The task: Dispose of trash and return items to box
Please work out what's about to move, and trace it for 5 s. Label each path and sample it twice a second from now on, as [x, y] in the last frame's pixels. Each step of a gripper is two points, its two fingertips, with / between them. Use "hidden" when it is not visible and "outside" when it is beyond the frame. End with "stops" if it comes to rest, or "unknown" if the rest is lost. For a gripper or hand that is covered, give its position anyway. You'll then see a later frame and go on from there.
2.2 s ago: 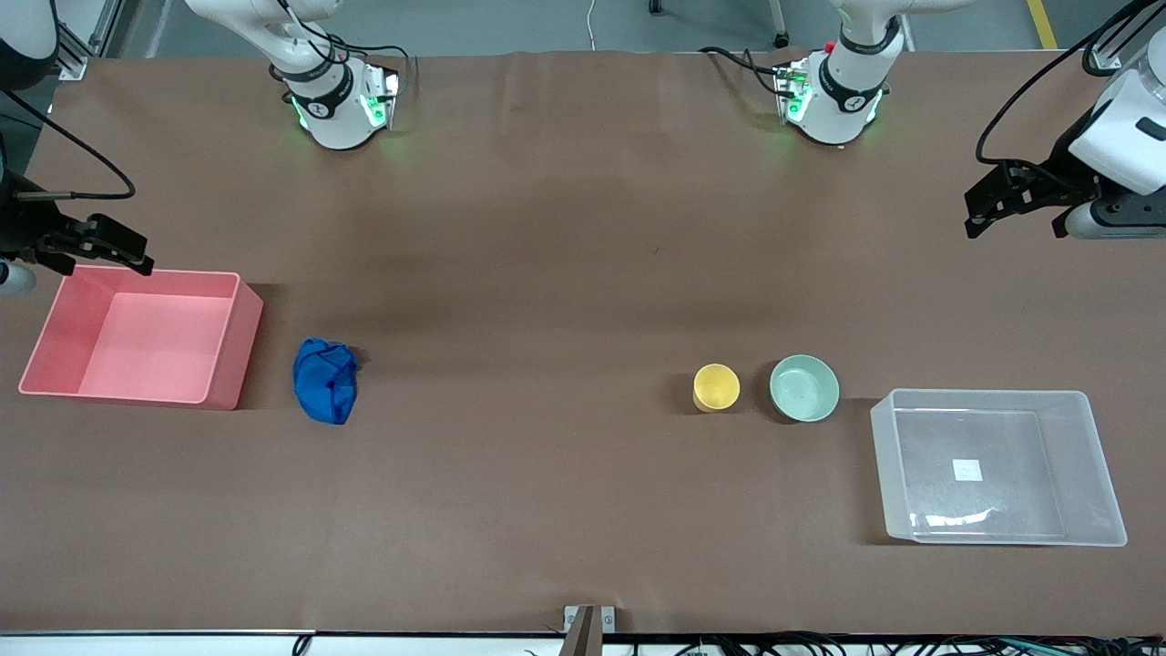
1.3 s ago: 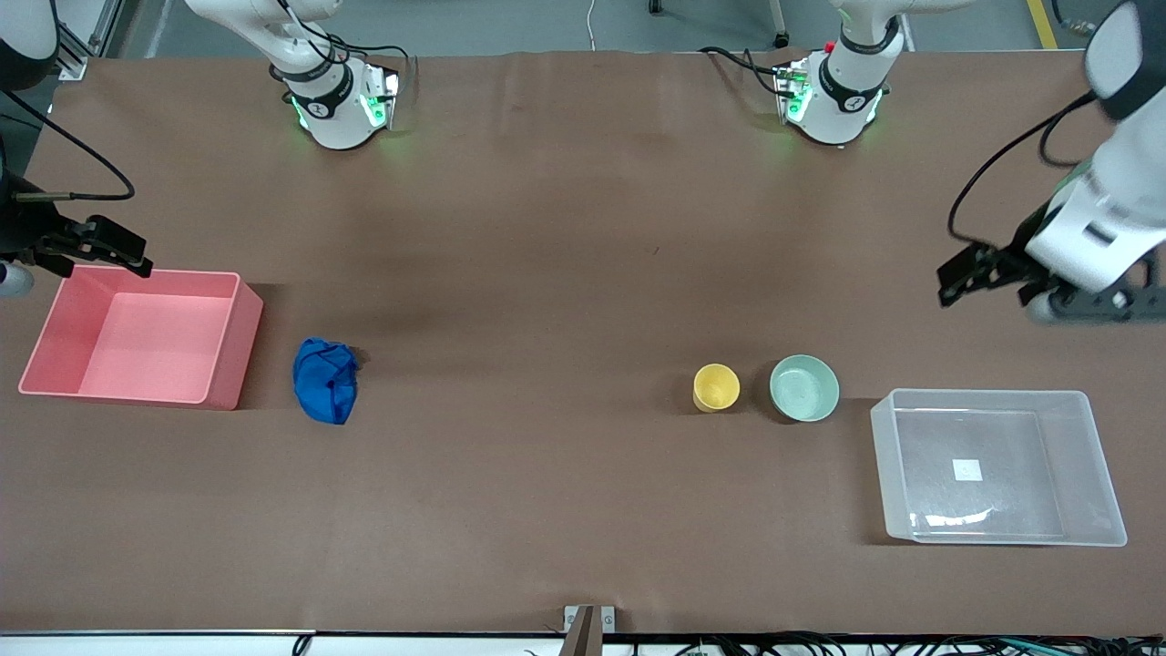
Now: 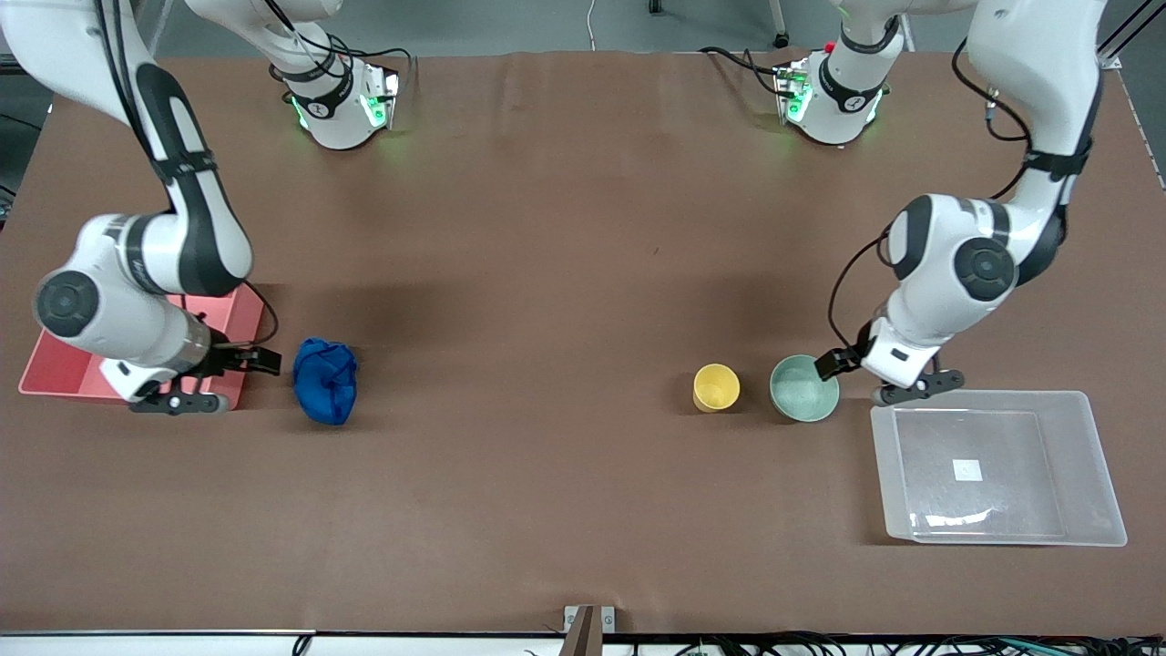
blue crumpled cloth: [324, 381] [324, 381] [324, 380] [314, 377] [279, 369] [222, 356] [164, 342] [161, 349] [174, 358] [181, 367] [182, 368]
green bowl: [803, 388] [803, 388] [809, 391] [859, 409] [934, 436] stops
robot's left gripper: [822, 377]/[869, 366] [807, 380]/[838, 372] [819, 382]/[823, 382] [875, 402]/[877, 402] [993, 438]/[995, 438] [984, 443]/[986, 443] [960, 437]/[962, 437] [951, 448]/[975, 446] [947, 448]/[1006, 448] [826, 410]/[881, 408] [725, 383]/[773, 376]
robot's right gripper: [225, 371]/[276, 370] [262, 378]/[310, 376] [285, 380]/[314, 379] [301, 377]/[305, 377] [251, 363]/[255, 363] [177, 343]/[182, 344] [136, 334]/[140, 335] [134, 343]/[139, 343] [138, 351]/[162, 352] [80, 359]/[134, 361] [43, 334]/[109, 335]

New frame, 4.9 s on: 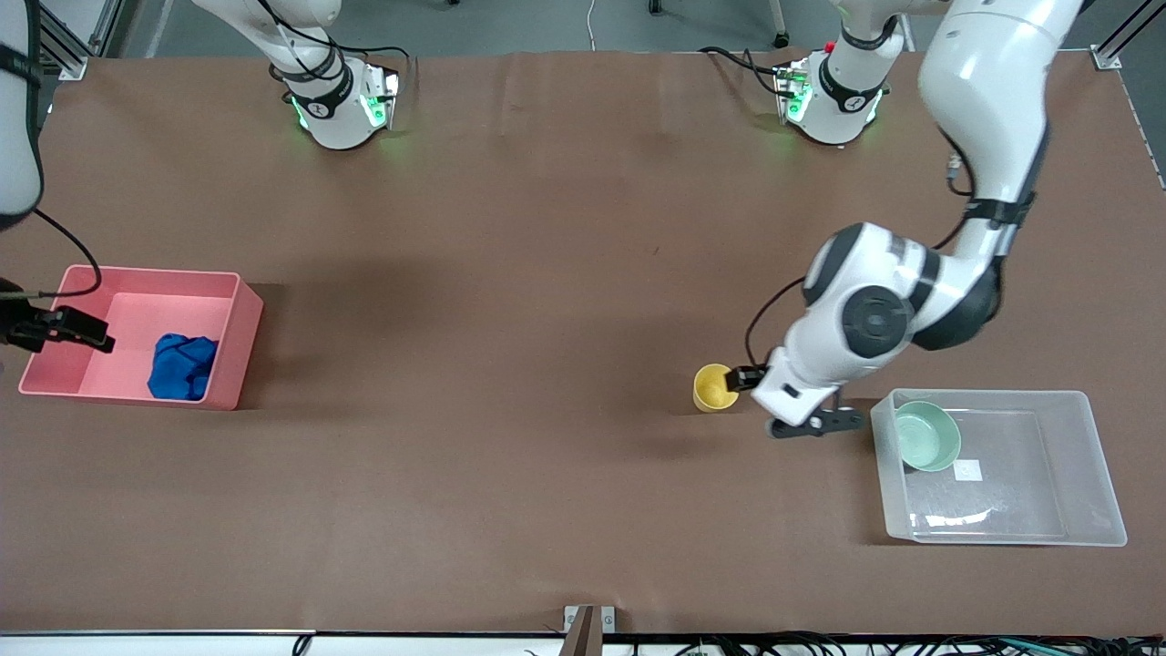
yellow cup: [716, 388] [716, 388] [714, 385] [787, 410] [927, 427] [967, 438] [948, 439] [936, 437] stops
robot's left gripper: [737, 386]/[790, 380] [714, 384]/[750, 379] [727, 383]/[733, 382] [803, 407]/[804, 407] [952, 430]/[954, 430] [992, 440]/[994, 440] [964, 439]/[967, 439] [943, 437]/[969, 439] [993, 455]/[1055, 459] [1032, 385]/[1108, 391] [1024, 304]/[1101, 308]
robot's right gripper: [44, 345]/[109, 345] [49, 290]/[120, 292] [48, 239]/[125, 237] [17, 223]/[100, 222] [28, 233]/[109, 232] stops

